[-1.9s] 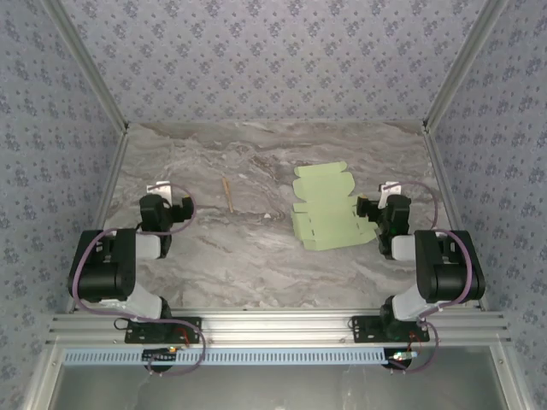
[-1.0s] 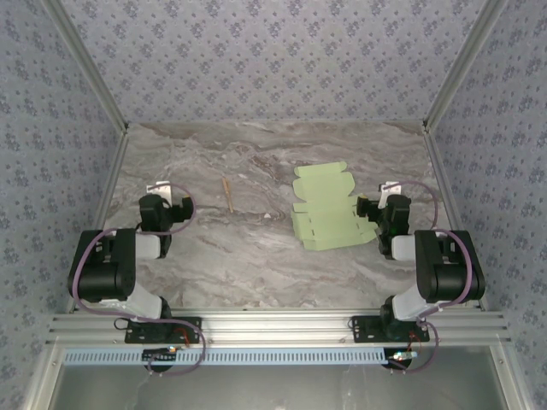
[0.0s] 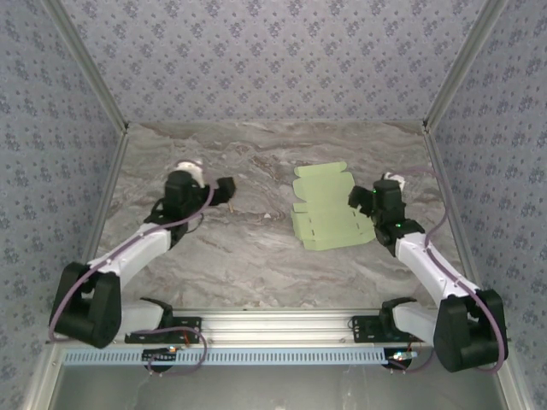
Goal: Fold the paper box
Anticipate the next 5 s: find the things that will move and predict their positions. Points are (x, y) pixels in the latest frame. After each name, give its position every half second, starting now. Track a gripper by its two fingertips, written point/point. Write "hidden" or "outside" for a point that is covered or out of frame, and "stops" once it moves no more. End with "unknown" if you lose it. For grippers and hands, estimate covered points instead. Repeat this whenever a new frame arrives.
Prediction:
light green paper box: (330, 209) (330, 209) (329, 208) (315, 203) (294, 198) (273, 195) (261, 200) (258, 200) (257, 204) (256, 189) (258, 183)
robot's left gripper: (203, 181)/(229, 179) (235, 183)/(260, 186) (235, 184)/(260, 187) (231, 183)/(257, 185) (230, 158)/(256, 166) (275, 143)/(288, 173) (285, 155)/(287, 181) (299, 172)/(299, 182) (296, 168)/(296, 168) (266, 136)/(266, 136) (265, 129)/(265, 129)
robot's right gripper: (360, 192)/(389, 203) (369, 217)/(388, 226) (368, 213)/(379, 218) (367, 209)/(367, 209) (339, 178)/(339, 178) (320, 171)/(321, 171) (314, 183)/(314, 183) (311, 183)/(311, 183) (315, 178)/(327, 158) (311, 179)/(323, 162) (303, 177)/(309, 164)

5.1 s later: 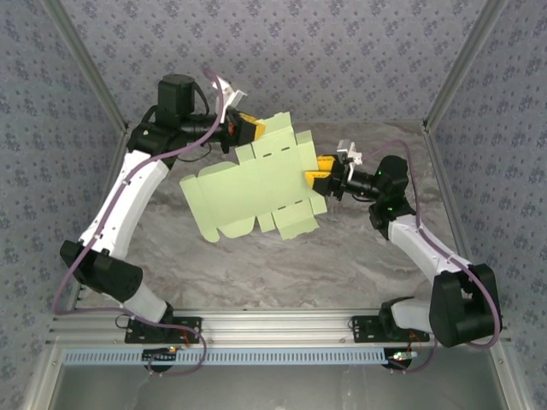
light green paper box: (258, 182) (266, 185) (273, 189) (270, 205) (278, 211) (284, 213) (286, 213) (288, 213) stops
robot's left gripper: (263, 128)/(263, 128) (260, 128)/(261, 128) (224, 137)/(239, 143) (203, 155)/(221, 158) (213, 171)/(231, 173) (249, 192)/(264, 197) (238, 181)/(254, 187) (261, 185)/(266, 191) (265, 191)/(266, 191) (265, 186)/(265, 186) (258, 179)/(263, 182)
robot's right gripper: (305, 174)/(309, 164) (306, 168)/(306, 168) (309, 172)/(309, 172) (299, 187)/(299, 186) (307, 193)/(308, 193) (309, 186)/(309, 186) (307, 183)/(308, 183) (310, 185)/(310, 185) (310, 183)/(310, 183) (304, 176)/(304, 175) (318, 176)/(318, 176)

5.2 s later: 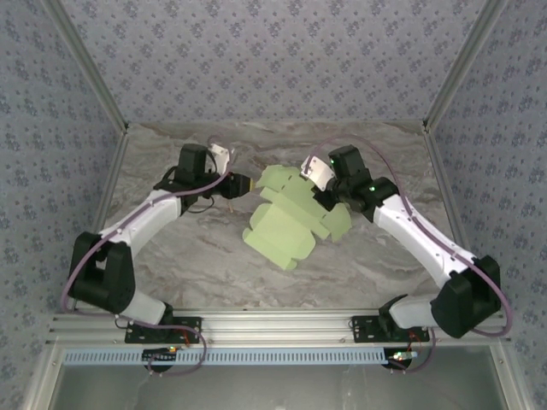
robot's left gripper: (244, 180)/(252, 183) (280, 209)/(287, 211) (300, 216)/(302, 216) (302, 224)/(303, 224) (301, 223)/(302, 224) (301, 220)/(301, 220) (295, 219)/(299, 219) (262, 206)/(270, 205) (244, 196)/(253, 194) (245, 194)/(254, 192) (253, 189)/(262, 188)
robot's right gripper: (316, 186)/(316, 185) (326, 198)/(327, 197) (328, 198)/(328, 198) (327, 197)/(328, 197) (321, 198)/(322, 198) (308, 202)/(308, 202) (314, 193)/(314, 193) (311, 185)/(311, 185) (305, 183)/(305, 183) stops

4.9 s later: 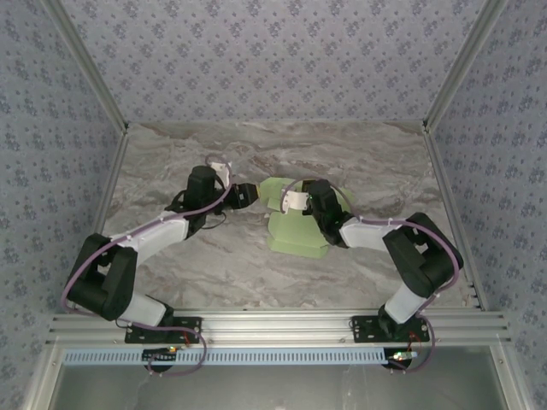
robot's left gripper: (250, 192)/(259, 190) (268, 178)/(277, 177) (280, 179)/(288, 178) (288, 185)/(295, 184) (292, 184)/(299, 182) (273, 192)/(283, 193) (270, 203)/(280, 209) (270, 194)/(281, 200) (271, 195)/(283, 201) (286, 198)/(291, 201) (293, 203)/(299, 207)
robot's right gripper: (305, 183)/(305, 183) (310, 185)/(310, 185) (310, 188)/(310, 188) (310, 187)/(311, 187) (311, 187)/(311, 186) (321, 190)/(321, 189) (322, 187)/(322, 187) (321, 191)/(322, 190) stops

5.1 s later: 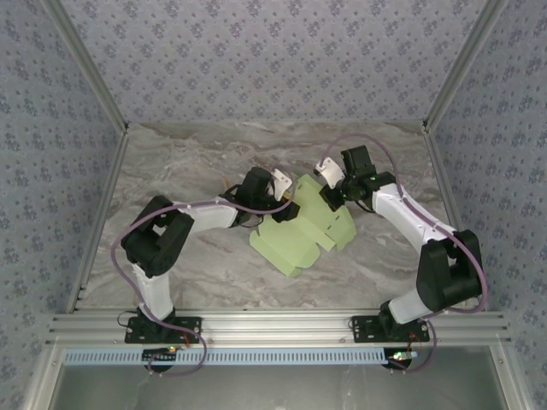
robot's left gripper: (293, 204)/(300, 209) (290, 206)/(298, 212) (248, 192)/(259, 197) (229, 186)/(241, 187) (247, 194)/(256, 199) (264, 201)/(270, 207) (275, 202)/(280, 207) (279, 202)/(283, 207) (279, 201)/(284, 207) (282, 197)/(289, 204) (283, 195)/(290, 202)
robot's right gripper: (322, 193)/(323, 193) (323, 192)/(323, 192) (315, 188)/(315, 188) (306, 184)/(306, 183) (306, 187)/(306, 186) stops

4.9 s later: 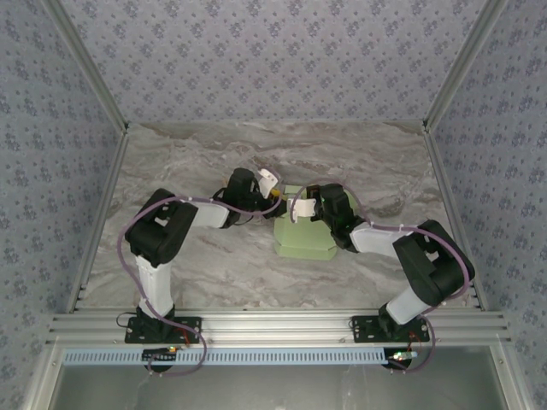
robot's left gripper: (282, 195)/(290, 202) (281, 197)/(289, 204) (281, 199)/(288, 205) (281, 200)/(287, 204) (282, 199)/(286, 201) (283, 197)/(285, 198) (281, 195)/(283, 196) (279, 195)/(284, 197) (270, 198)/(281, 200) stops

